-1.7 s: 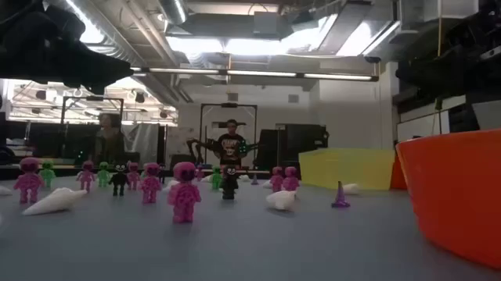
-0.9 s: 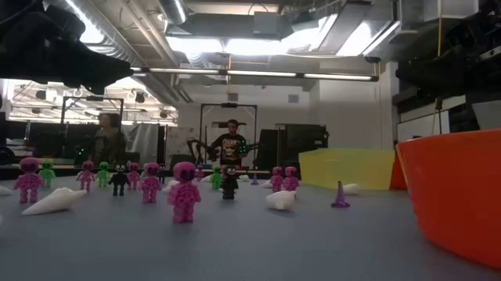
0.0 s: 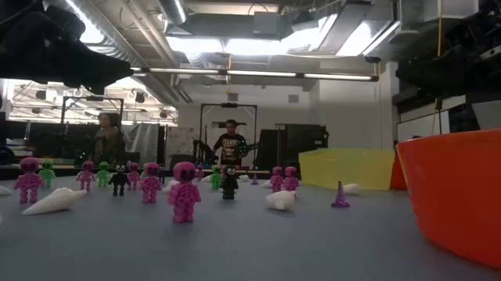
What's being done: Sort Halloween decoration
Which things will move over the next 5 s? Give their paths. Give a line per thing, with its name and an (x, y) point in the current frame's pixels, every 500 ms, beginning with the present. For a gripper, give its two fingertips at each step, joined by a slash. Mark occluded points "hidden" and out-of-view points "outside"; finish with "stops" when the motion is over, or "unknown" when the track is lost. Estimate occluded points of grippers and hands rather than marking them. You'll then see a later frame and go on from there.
robot's right gripper: (398, 77)/(397, 77) (403, 41)/(398, 46) (416, 8)/(398, 30) (373, 8)/(362, 26) (311, 66)/(304, 72) (283, 114)/(276, 115) (284, 149)/(274, 147) (276, 167)/(268, 163) (278, 180)/(268, 174) (280, 188)/(270, 181) (278, 186)/(269, 180)

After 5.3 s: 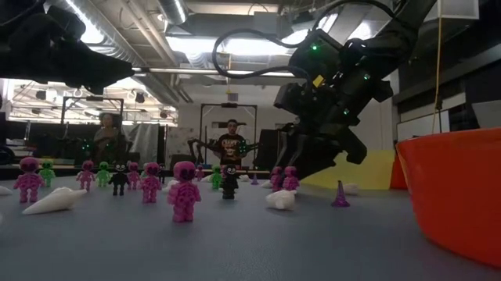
pink skeleton figurine: (277, 180) (278, 180) (274, 165) (277, 131) (314, 110) (334, 116) hidden hidden hidden hidden hidden
robot's left gripper: (136, 72)/(131, 67) (136, 72)/(131, 67) (136, 72)/(131, 67) (136, 72)/(132, 67) (136, 72)/(132, 67) (136, 72)/(132, 67) (136, 66)/(132, 60) (138, 52)/(135, 45) (150, 46)/(148, 39) (174, 58)/(174, 51) (175, 72)/(177, 61)
robot's right gripper: (276, 184)/(270, 180) (274, 183)/(271, 181) (272, 177)/(271, 176) (271, 129)/(270, 129) (324, 119)/(322, 118) (336, 124)/(333, 123) (350, 123)/(340, 120) (348, 91)/(340, 91) (343, 99)/(337, 98) (343, 103)/(337, 102) (344, 103)/(337, 102)

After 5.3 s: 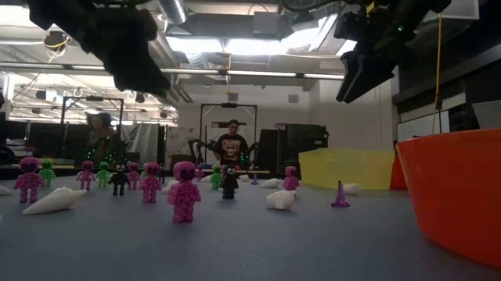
green skeleton figurine: (146, 175) (146, 175) (146, 175) (146, 175) (146, 175) (146, 175) (146, 175) (146, 175) (146, 175) (152, 170) (183, 138)
robot's left gripper: (168, 99)/(170, 90) (164, 135)/(166, 130) (157, 159)/(158, 157) (151, 172)/(151, 171) (151, 172)/(152, 171) (151, 172)/(151, 172) (149, 173)/(149, 173) (149, 172)/(149, 172) (149, 172)/(149, 172) (155, 169)/(155, 169) (178, 139)/(178, 138)

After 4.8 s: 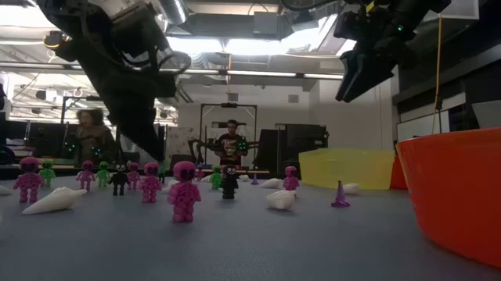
green skeleton figurine: (161, 163) (215, 99) (224, 71) (233, 42) (239, 24) (242, 21) (243, 20) (243, 20) (245, 22) (295, 50) (362, 86)
robot's left gripper: (164, 158)/(164, 157) (216, 93)/(216, 92) (232, 50)/(232, 49) (239, 25)/(239, 22) (240, 17)/(240, 15) (240, 15)/(240, 13) (240, 17)/(240, 15) (240, 17)/(240, 15) (240, 20)/(240, 13) (239, 24)/(240, 10) (239, 24)/(240, 10)
robot's right gripper: (343, 103)/(336, 101) (313, 66)/(308, 70) (284, 43)/(280, 49) (284, 44)/(280, 50) (275, 20)/(271, 36) (257, 14)/(251, 32) (245, 7)/(240, 25) (244, 12)/(241, 21) (244, 19)/(243, 23) (295, 50)/(293, 53) (433, 114)/(429, 117)

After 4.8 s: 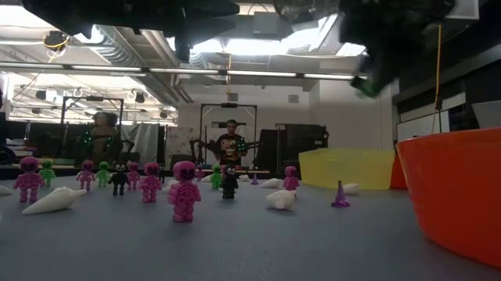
robot's left gripper: (239, 24)/(240, 10) (239, 24)/(240, 10) (239, 24)/(240, 10) (239, 24)/(240, 10) (237, 43)/(240, 32) (225, 96)/(230, 90) (201, 131)/(205, 129) (195, 155)/(199, 155) (192, 168)/(195, 170) (190, 175)/(194, 177) (191, 176)/(193, 177)
robot's right gripper: (381, 96)/(378, 100) (443, 116)/(439, 119) (446, 113)/(436, 123) (441, 118)/(424, 130) (439, 118)/(423, 130) (420, 100)/(406, 114) (366, 80)/(355, 93) (343, 66)/(334, 80) stops

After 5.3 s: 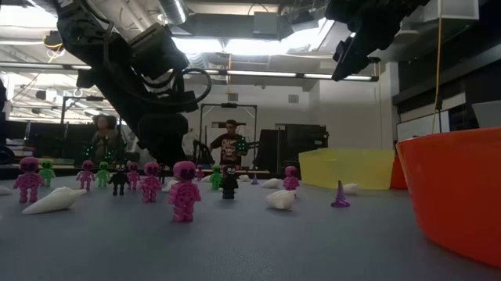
pink skeleton figurine: hidden hidden hidden (245, 81) (273, 71) (311, 86) (335, 121) (332, 142) hidden hidden hidden
robot's left gripper: (192, 176)/(192, 176) (192, 175)/(192, 176) (207, 148)/(208, 148) (241, 92)/(242, 91) (273, 71)/(274, 70) (323, 75)/(324, 75) (335, 117)/(337, 116) (332, 119)/(340, 118) (330, 107)/(339, 104) (299, 86)/(305, 82) (256, 102)/(262, 98)
robot's right gripper: (343, 67)/(334, 80) (343, 66)/(334, 80) (343, 66)/(334, 80) (340, 64)/(331, 78) (342, 46)/(332, 62) (353, 20)/(341, 37) stops

